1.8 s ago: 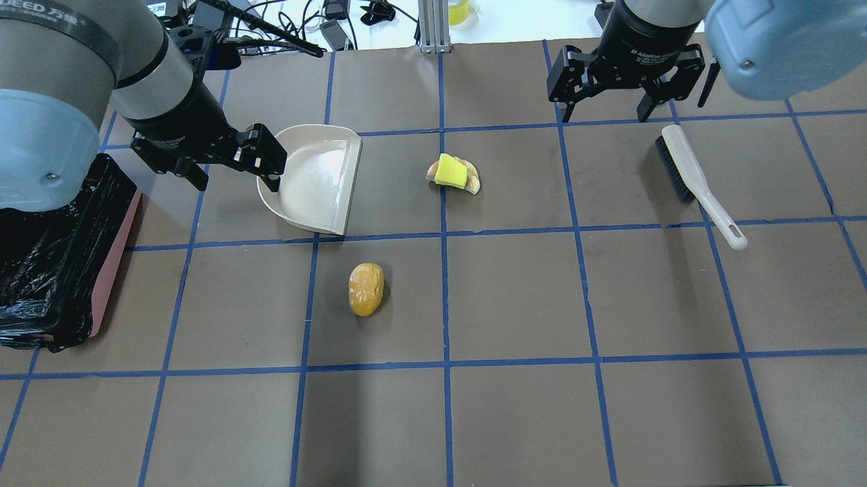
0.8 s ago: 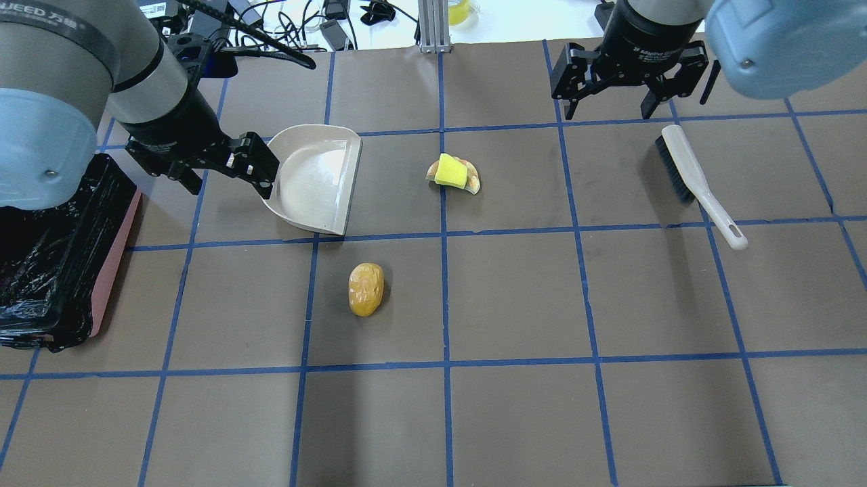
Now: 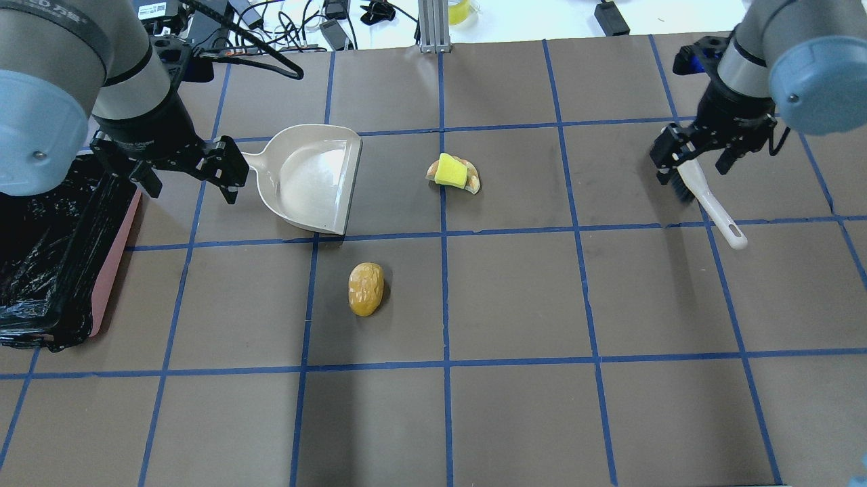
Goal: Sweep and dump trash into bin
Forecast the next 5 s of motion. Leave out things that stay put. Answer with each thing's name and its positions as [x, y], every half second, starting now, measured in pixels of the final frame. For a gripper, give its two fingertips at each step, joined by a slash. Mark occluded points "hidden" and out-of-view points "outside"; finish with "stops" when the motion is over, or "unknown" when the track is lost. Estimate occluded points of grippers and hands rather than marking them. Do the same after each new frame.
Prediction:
beige dustpan: [301, 176] [301, 176] [301, 176] [301, 176] [301, 176] [301, 176] [299, 184] [294, 183] [304, 160] [336, 151] [349, 156]
white hand brush with black bristles: [695, 180] [695, 180] [695, 180] [695, 180] [694, 180] [689, 181] [690, 179] [667, 153] [600, 155] [532, 177] [479, 192]
robot's left gripper: [162, 196]/[232, 199] [142, 187]/[209, 165] [178, 164]/[218, 124] [206, 164]/[230, 122] [214, 166]/[234, 126] [214, 179]/[231, 142] [219, 174]/[229, 153] [219, 166]/[226, 152] [211, 141]/[217, 126] [261, 146]/[264, 131] [276, 159]/[278, 145]
robot's right gripper: [665, 181]/[719, 172] [710, 217]/[754, 200] [700, 231]/[742, 214] [699, 232]/[737, 220] [703, 230]/[735, 220] [708, 229]/[730, 223] [713, 227]/[726, 223] [698, 199]/[713, 196] [596, 196]/[612, 194] [532, 217]/[547, 217] [478, 239]/[492, 240]

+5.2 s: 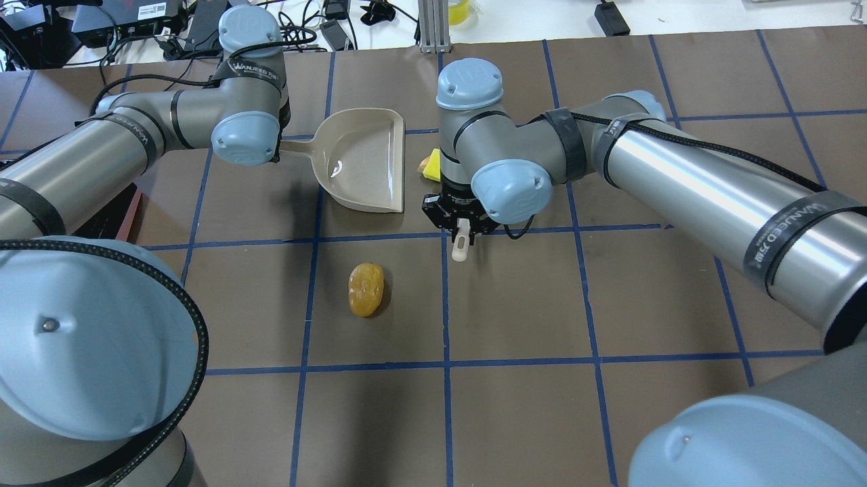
beige dustpan: [351, 158] [351, 159] [351, 160] [343, 162] [318, 169] [286, 199] [283, 247] [281, 263] [287, 261] [292, 259] [297, 255]
white hand brush with black bristles: [462, 196] [437, 183] [412, 169] [417, 161] [448, 178] [454, 243] [420, 322] [389, 349] [361, 339] [334, 329] [352, 314]
yellow and green sponge: [438, 166] [401, 159] [364, 152] [340, 149] [317, 155] [286, 182] [286, 228] [284, 245] [288, 244] [291, 244] [295, 239]
curved croissant: [444, 170] [413, 161] [381, 151] [357, 147] [334, 154] [307, 181] [307, 226] [306, 242] [308, 240] [310, 238] [314, 234]
yellow-brown potato: [366, 289] [366, 289] [366, 289] [366, 289] [366, 289] [366, 289] [366, 289] hidden hidden [295, 280] [296, 275]
robot's left gripper: [275, 161]/[277, 146] [273, 163]/[275, 148] [273, 162]/[276, 148] [271, 159]/[274, 145] [233, 151]/[238, 137] [204, 181]/[211, 166] [201, 234]/[208, 219] [198, 254]/[204, 237] [207, 262]/[211, 245] stops
robot's right gripper: [457, 239]/[472, 241] [403, 220]/[417, 223] [374, 209]/[388, 212] [407, 203]/[422, 203] [457, 215]/[472, 212] [468, 287]/[485, 284] [414, 374]/[432, 376] [380, 400]/[397, 404] [339, 389]/[355, 394] [309, 369]/[325, 373] [300, 359]/[316, 361]

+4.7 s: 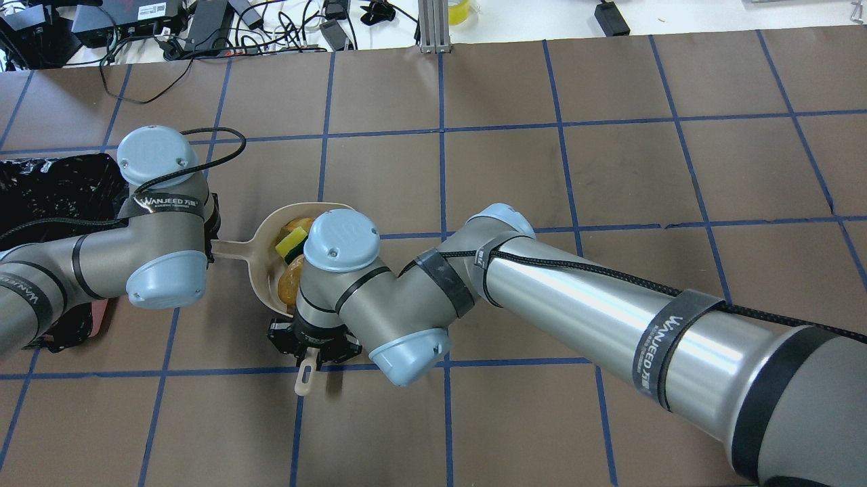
beige dustpan: [295, 258] [298, 251] [301, 243] [298, 226] [264, 179] [156, 188] [73, 196] [27, 203] [2, 195] [1, 174] [3, 166]
white hand brush with black bristles: [320, 325] [384, 304] [448, 284] [524, 251] [642, 180] [688, 179] [714, 179] stops
yellow and green sponge: [293, 243] [297, 234] [302, 225] [301, 206] [267, 157] [163, 163] [80, 171] [28, 181] [2, 178] [2, 188] [12, 248]
curved croissant: [312, 237] [317, 230] [322, 224] [322, 208] [293, 159] [190, 165] [107, 173] [50, 184] [22, 176] [23, 166] [29, 224]
yellow-brown potato: [295, 280] [297, 269] [298, 259] [293, 239] [257, 191] [144, 199] [77, 203] hidden hidden [10, 236] [22, 288]
robot's left gripper: [210, 262]/[214, 245] [210, 260]/[214, 243] [216, 259]/[220, 242] [211, 229]/[216, 212] [172, 178]/[177, 161] [60, 180]/[68, 162] outside outside outside outside outside
robot's right gripper: [302, 362]/[318, 365] [322, 363]/[338, 364] [400, 358]/[417, 357] [521, 304]/[540, 303] [653, 235]/[671, 234] [717, 227]/[733, 225] [724, 233]/[739, 231] [720, 235]/[735, 234] [712, 232]/[738, 230] [707, 216]/[758, 211] [737, 172]/[795, 164]

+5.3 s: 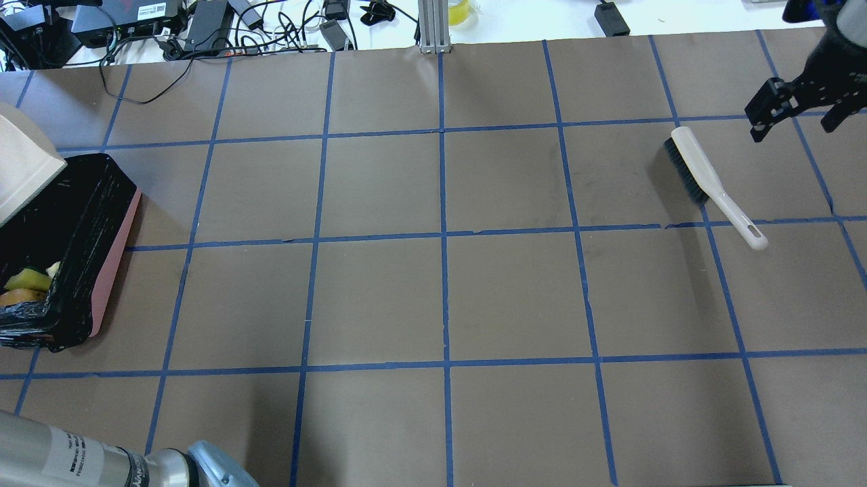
beige dustpan: [4, 162] [4, 149] [18, 129] [62, 95] [137, 72] [194, 91] [247, 120] [289, 141] [302, 144] [302, 162] [302, 158]
robot's left gripper: outside outside outside outside [44, 7]/outside [130, 43]/[131, 23] [190, 128]/[194, 112] [211, 152]/[212, 137] [227, 158]/[229, 144] stops
robot's right gripper: [757, 136]/[823, 127] [737, 86]/[811, 82] [668, 92]/[744, 90] [651, 109]/[726, 107] [632, 101]/[705, 100] [614, 106]/[686, 103] [611, 103]/[683, 99] stops

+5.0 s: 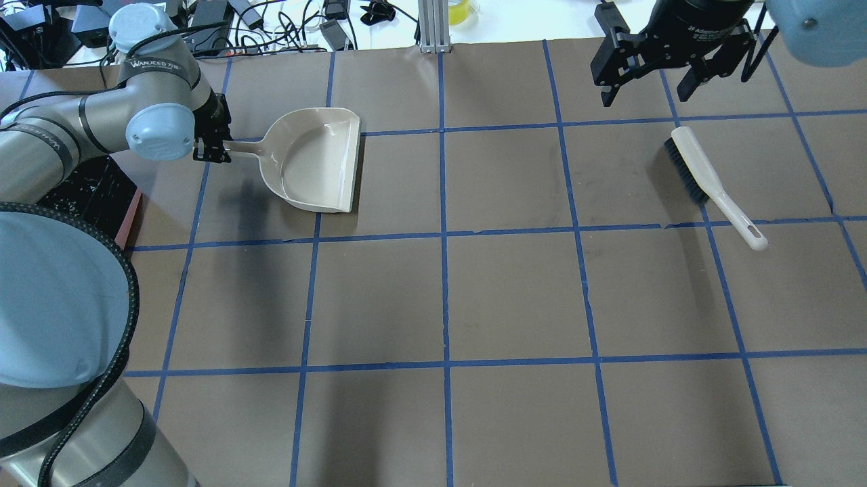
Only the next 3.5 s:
robot's left gripper: [227, 162]/[230, 148] [227, 164]/[231, 149] [221, 165]/[230, 136] [191, 137]/[215, 97] [138, 100]/[195, 75] [201, 119]/[266, 105] [207, 140]/[274, 130] [177, 147]/[244, 144]
robot's right gripper: [607, 101]/[677, 97] [607, 101]/[677, 97] [608, 100]/[678, 95] [608, 100]/[677, 95] [607, 102]/[677, 98] [606, 120]/[675, 115] stops

